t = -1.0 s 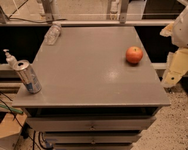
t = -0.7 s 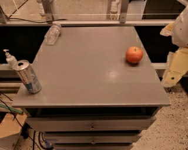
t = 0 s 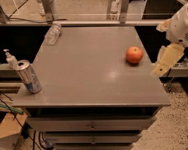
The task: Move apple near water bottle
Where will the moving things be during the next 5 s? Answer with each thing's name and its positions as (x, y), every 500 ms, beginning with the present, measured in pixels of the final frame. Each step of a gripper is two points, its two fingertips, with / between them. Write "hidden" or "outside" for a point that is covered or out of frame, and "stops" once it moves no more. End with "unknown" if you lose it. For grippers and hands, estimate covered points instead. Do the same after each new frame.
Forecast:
red apple: (134, 55) (134, 55) (134, 55) (134, 55) (134, 55) (134, 55) (134, 55) (133, 53) (131, 49) (128, 48) (118, 44)
robot gripper with yellow fingers: (154, 75)/(157, 28) (150, 75)/(155, 32) (146, 74)/(151, 36) (140, 72)/(147, 39) (136, 71)/(143, 42) (133, 72)/(138, 46) (131, 68)/(135, 48) (128, 62)/(132, 48) (127, 57)/(130, 44) (124, 57)/(127, 43) (114, 54)/(118, 40)

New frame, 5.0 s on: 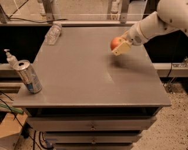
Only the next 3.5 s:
red apple: (118, 44) (104, 39) (91, 36) (82, 36) (74, 35) (67, 36) (64, 36) (62, 38)
robot gripper with yellow fingers: (114, 54)/(118, 40) (101, 47)/(104, 34) (88, 44)/(91, 31) (79, 44)/(82, 31) (71, 43)/(74, 31) (65, 44)/(67, 31) (61, 44)/(64, 32) (60, 46)/(65, 31)

